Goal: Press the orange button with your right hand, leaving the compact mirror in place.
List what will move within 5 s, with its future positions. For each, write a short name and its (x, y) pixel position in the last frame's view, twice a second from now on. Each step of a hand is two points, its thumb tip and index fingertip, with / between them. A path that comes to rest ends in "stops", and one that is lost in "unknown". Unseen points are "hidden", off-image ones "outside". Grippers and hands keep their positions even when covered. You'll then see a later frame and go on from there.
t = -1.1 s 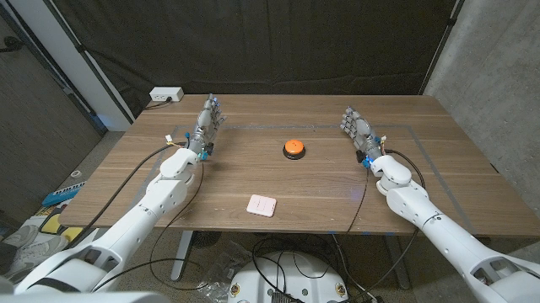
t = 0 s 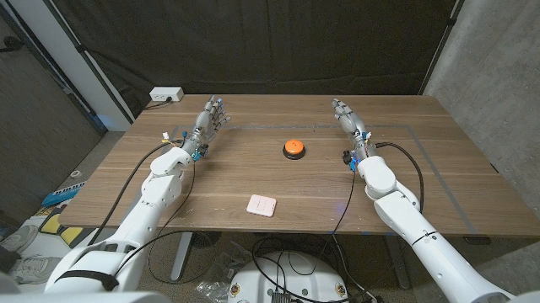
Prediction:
right robot hand: (334, 104)/(335, 99) (321, 105)/(326, 96) (308, 111)/(313, 100) (297, 121)/(300, 106) (292, 129)/(293, 115) (287, 137)/(288, 124) (285, 144)/(288, 131) (284, 150)/(288, 139) (286, 153)/(289, 143) (285, 152)/(289, 143) (285, 149)/(289, 143)

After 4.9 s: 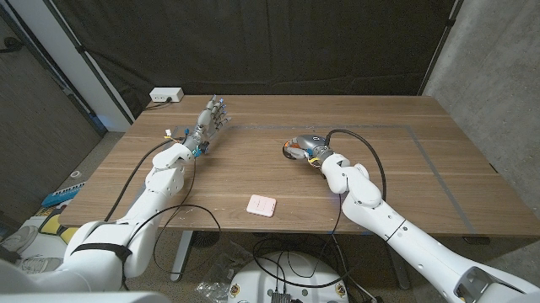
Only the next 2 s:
right robot hand: (284, 149)/(289, 143) (285, 147)/(289, 143) (286, 144)/(288, 139) (286, 142)/(288, 135) (287, 139)/(288, 130)

